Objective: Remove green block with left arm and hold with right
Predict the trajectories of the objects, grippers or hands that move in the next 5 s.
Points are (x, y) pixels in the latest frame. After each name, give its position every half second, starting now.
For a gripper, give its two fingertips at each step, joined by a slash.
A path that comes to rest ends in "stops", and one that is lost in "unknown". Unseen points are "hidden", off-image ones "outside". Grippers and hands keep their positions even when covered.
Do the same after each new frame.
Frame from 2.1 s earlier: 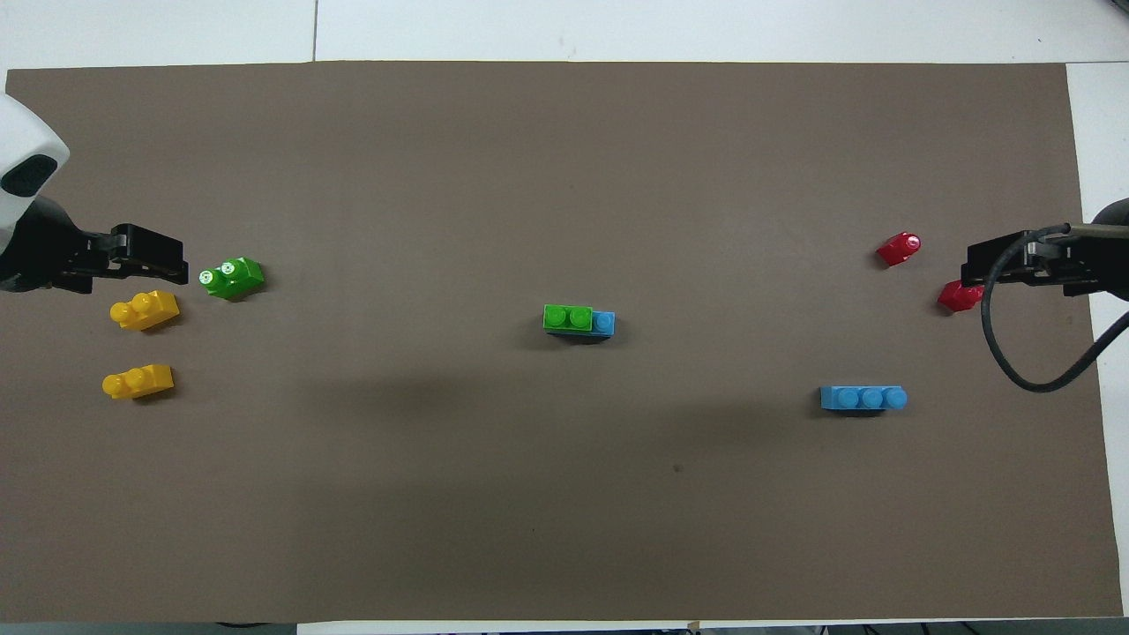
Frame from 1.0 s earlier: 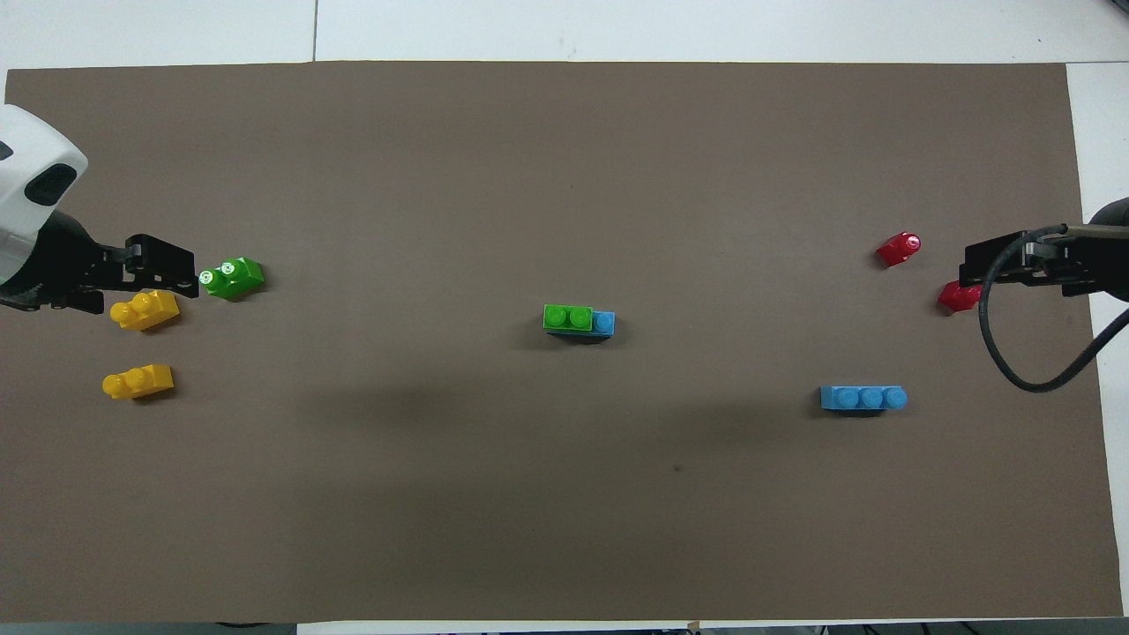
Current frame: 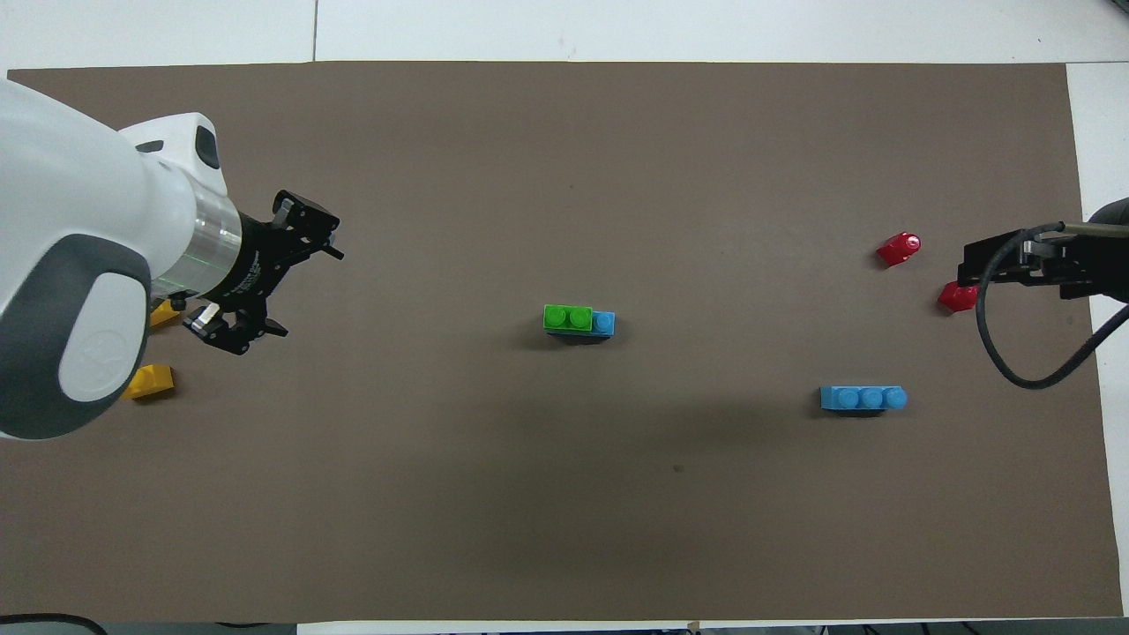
robot's left gripper: (332, 252)/(282, 323) (404, 250)/(378, 324) (475, 242)/(469, 316) (528, 263)/(526, 333) (531, 257)/(530, 326) (530, 254)/(531, 323) (539, 259)/(541, 326) (553, 278)/(554, 344) (562, 290)/(564, 354) stops
robot's right gripper: (1064, 286)/(966, 275) (1007, 321)/(933, 259) (853, 333)/(823, 257) (740, 332)/(723, 261) (682, 330)/(676, 262) (652, 330)/(649, 268) (623, 334)/(619, 274) (610, 341)/(606, 284) (604, 344)/(599, 288) (619, 328)/(618, 290) (616, 331)/(614, 291)

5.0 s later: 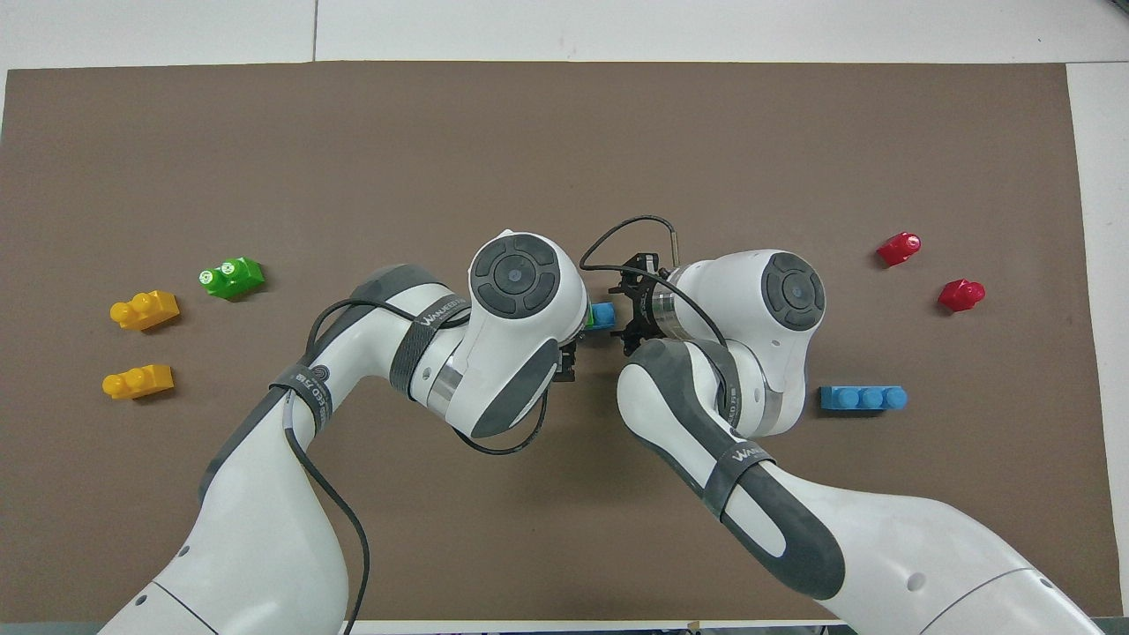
green block: (568, 314) (568, 314) (573, 316) (573, 315) (568, 309) (499, 294) (405, 323) (298, 346) (225, 371) (254, 380) (258, 381)
long blue block: (579, 316) (579, 316) (584, 317) (586, 317) (587, 314) (584, 315) (607, 291) (746, 252) (863, 278) (850, 296) (846, 298)
robot's left gripper: (564, 290)/(566, 354) (563, 289)/(565, 353) (561, 292)/(564, 354) (563, 304)/(564, 334) (566, 296)/(567, 320) (485, 278)/(482, 305) (406, 304)/(389, 326) (291, 328)/(266, 341) (239, 355)/(215, 361) (262, 364)/(239, 370) (271, 370)/(244, 376)
robot's right gripper: (617, 330)/(615, 291) (603, 340)/(600, 298) (604, 328)/(603, 305) (604, 327)/(603, 305) (607, 322)/(606, 300) (604, 324)/(603, 301) (620, 302)/(620, 279) (787, 257)/(784, 232) (882, 291)/(879, 268) (867, 306)/(864, 283) (861, 308)/(858, 286)

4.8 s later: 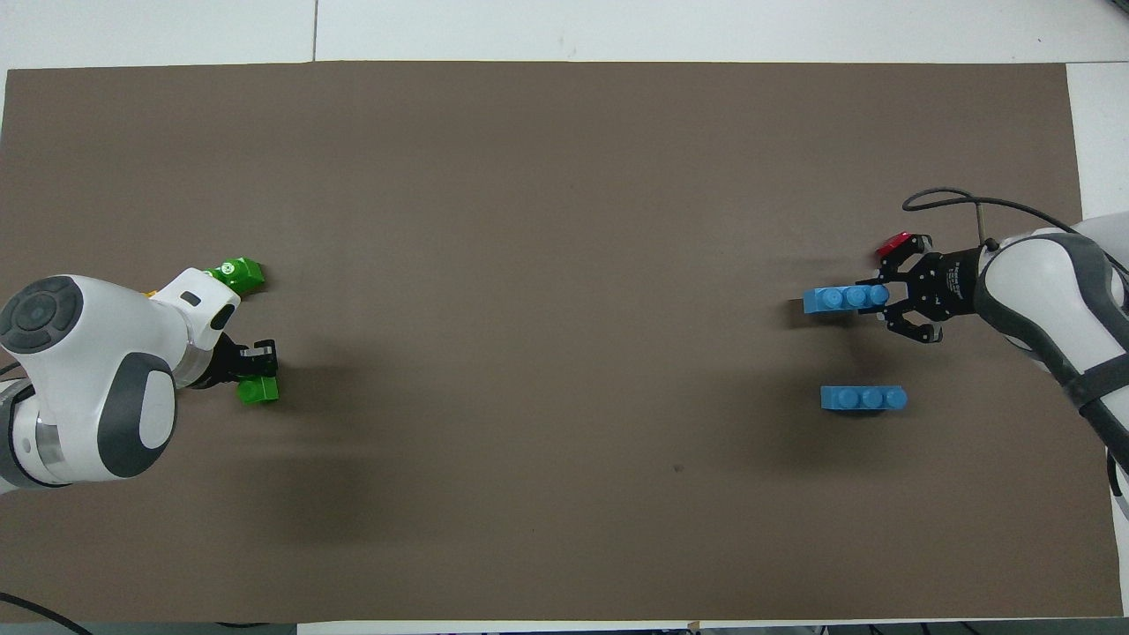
robot's left gripper: (265, 366)/(242, 372) (279, 362)/(228, 374) (255, 326)/(187, 343) (217, 315)/(143, 333) (195, 287)/(114, 306) (188, 272)/(104, 282) (208, 265)/(119, 268) (199, 264)/(109, 268) (194, 264)/(103, 268) (187, 266)/(93, 269) (186, 266)/(92, 269)
robot's right gripper: (863, 308)/(861, 285) (861, 308)/(859, 285) (861, 310)/(859, 287) (865, 322)/(861, 275) (880, 310)/(874, 246) (940, 286)/(928, 211) (1024, 264)/(973, 191) (1102, 271)/(1011, 240) (1111, 268)/(1015, 246) stops

